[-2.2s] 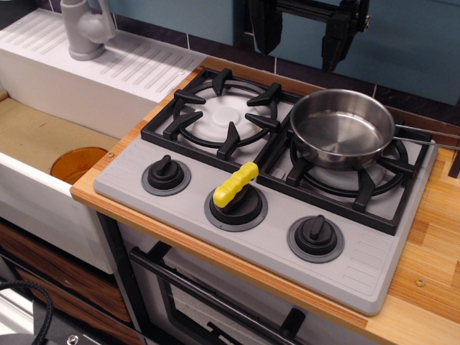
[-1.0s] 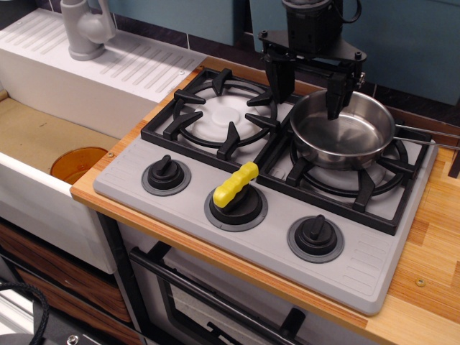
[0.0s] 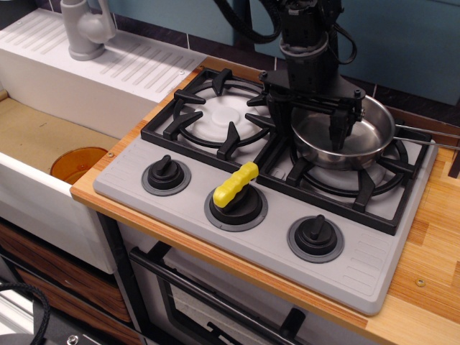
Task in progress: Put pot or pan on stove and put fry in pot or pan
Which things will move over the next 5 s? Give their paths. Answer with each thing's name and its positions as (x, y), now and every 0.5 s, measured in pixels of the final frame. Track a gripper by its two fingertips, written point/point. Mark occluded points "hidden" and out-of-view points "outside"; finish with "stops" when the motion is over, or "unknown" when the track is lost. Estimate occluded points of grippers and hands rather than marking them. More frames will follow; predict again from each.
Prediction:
small steel pan: (344, 130) (357, 140) (362, 143) (355, 126) (309, 80) (266, 77) (230, 81) (218, 88) (213, 91) (216, 91) (217, 91)
black robot gripper: (285, 136)/(337, 151) (297, 142)/(321, 148) (300, 140)/(316, 144) (294, 117)/(308, 121) (256, 74)/(267, 78) (217, 73)/(228, 77) (185, 78)/(195, 82) (172, 81)/(195, 87) (167, 77)/(203, 84) (177, 59)/(219, 66) (189, 39)/(233, 46)

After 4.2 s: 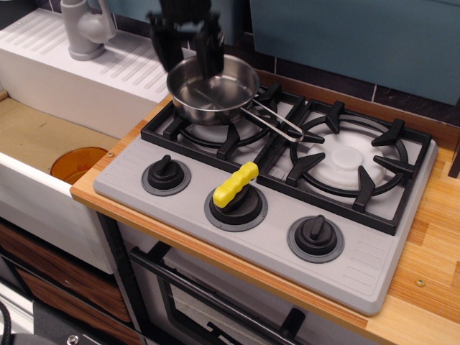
black robot gripper: (170, 70)/(211, 78) (182, 51)/(225, 58) (194, 32)/(238, 39) (179, 28)/(222, 36) (141, 55)/(187, 72) (135, 90)/(185, 117) (149, 110)/(198, 147) (164, 140)/(213, 175) (179, 162)/(227, 196) (189, 171)/(237, 205) (201, 177)/(240, 207)

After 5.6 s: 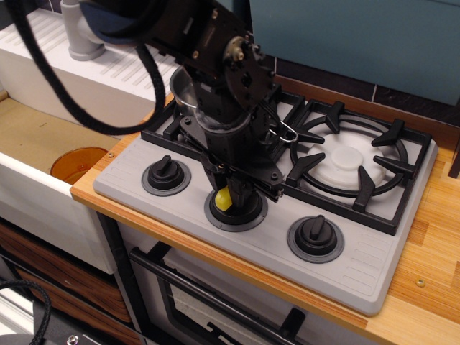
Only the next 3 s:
yellow crinkle-cut toy fry: (234, 188) (213, 139) (200, 104) (200, 88) (199, 73) (219, 88) (224, 91)
black robot gripper: (218, 190)/(236, 206) (196, 141)/(214, 153) (183, 100)/(200, 110) (183, 73)/(199, 82) (183, 45)/(199, 54) (166, 40)/(199, 53) (164, 43)/(202, 57)

